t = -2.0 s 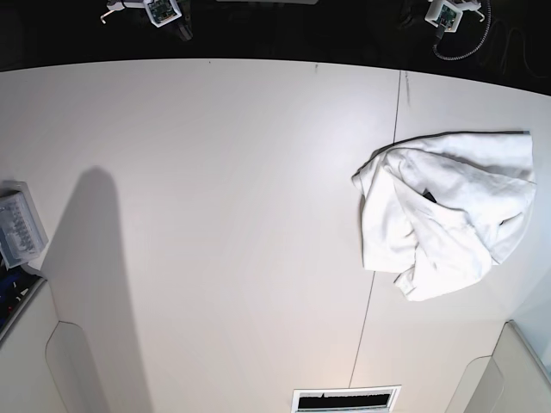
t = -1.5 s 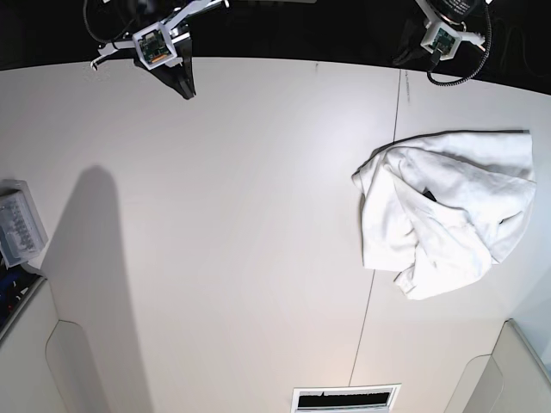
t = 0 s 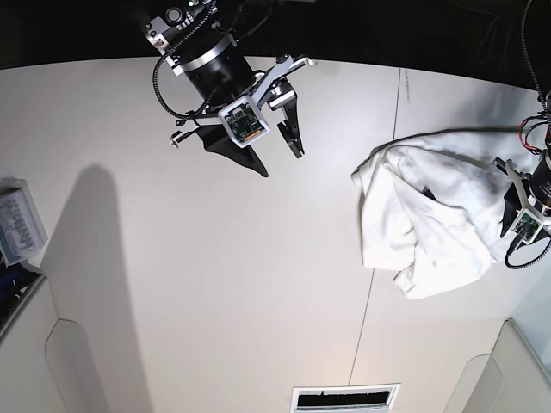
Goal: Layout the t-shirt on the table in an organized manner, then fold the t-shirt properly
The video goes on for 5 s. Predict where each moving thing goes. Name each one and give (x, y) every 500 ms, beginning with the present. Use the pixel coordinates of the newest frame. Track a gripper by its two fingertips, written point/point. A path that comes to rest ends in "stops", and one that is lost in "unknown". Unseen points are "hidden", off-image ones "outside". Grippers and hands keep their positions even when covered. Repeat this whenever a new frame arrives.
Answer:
white printed t-shirt: (443, 207) (443, 207) (443, 207) (443, 207) (443, 207) (443, 212) (441, 223) (438, 236) (423, 257) (405, 268) (387, 271)
robot's left gripper: (513, 256)/(499, 244) (503, 238)/(495, 220) (470, 244)/(467, 226) (457, 241)/(459, 223) (451, 231)/(451, 229) (455, 304)/(454, 302) (472, 393)/(470, 392) (451, 398)/(449, 397) outside outside outside
robot's right gripper: (298, 171)/(268, 188) (298, 171)/(268, 188) (298, 170)/(268, 188) (296, 170)/(267, 188) (302, 174)/(272, 191) (302, 174)/(272, 191) (302, 176)/(272, 193) (317, 168)/(287, 182) (333, 177)/(307, 190) (351, 250)/(326, 266) (351, 272)/(326, 288)

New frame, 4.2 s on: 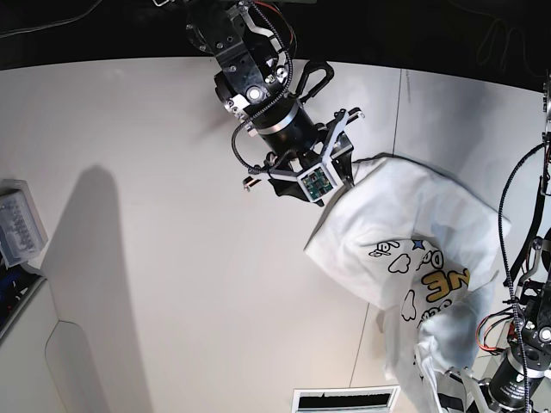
white printed t-shirt: (415, 267) (398, 270) (354, 267) (280, 242) (263, 219) stops
robot's left gripper: outside outside outside (179, 401)/(177, 370) (203, 402)/(198, 374) (325, 391)/(309, 371) (389, 385)/(370, 372) (385, 347)/(367, 333) (390, 350)/(372, 336) stops
robot's right gripper: (347, 205)/(322, 220) (352, 274)/(327, 291) (350, 263)/(325, 279) (346, 227)/(322, 242) (328, 238)/(304, 254) (275, 270)/(248, 283) (261, 187)/(234, 194) (264, 189)/(236, 192) (237, 191)/(211, 188) (247, 195)/(224, 191) (249, 189)/(226, 185)

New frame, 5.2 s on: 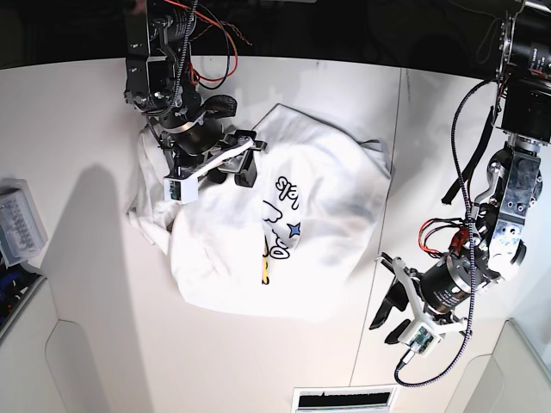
white printed t-shirt: (263, 216) (263, 218) (270, 235) (266, 244) (265, 240) stops
robot's left gripper: (390, 350)/(372, 336) (390, 350)/(372, 336) (390, 349)/(373, 335) (389, 323)/(372, 309) (389, 316)/(372, 301) (367, 305)/(367, 305) (319, 238)/(318, 237) (316, 230)/(315, 229) (284, 191)/(283, 190) stops
robot's right gripper: (249, 201)/(226, 197) (239, 229)/(238, 229) (210, 371)/(209, 371) (164, 389)/(128, 394) (139, 400)/(124, 401) (142, 274)/(142, 274) (123, 263)/(123, 263) (132, 228)/(132, 228) (136, 225)/(136, 225) (131, 250)/(130, 250) (128, 267)/(128, 267)

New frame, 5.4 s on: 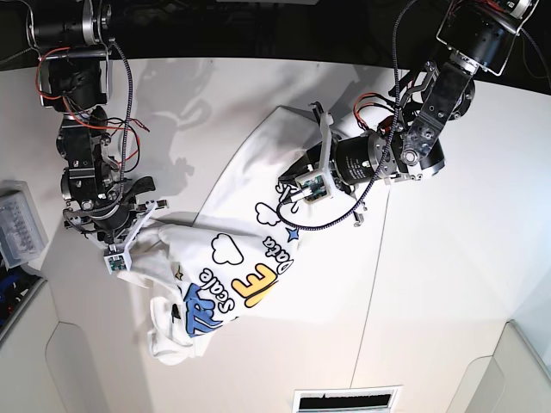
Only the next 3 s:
white printed t-shirt: (264, 237) (261, 233) stops
robot's left gripper: (283, 191)/(283, 189) (296, 189)/(295, 188) (297, 188)/(296, 187) (335, 216)/(335, 215) (340, 296)/(339, 295) (384, 303)/(373, 300) (357, 304)/(346, 301)
robot's right gripper: (132, 246)/(132, 246) (142, 205)/(142, 205) (159, 175)/(159, 175) (125, 181)/(124, 181) (162, 230)/(162, 230) (169, 216)/(168, 216) (160, 201)/(160, 201)

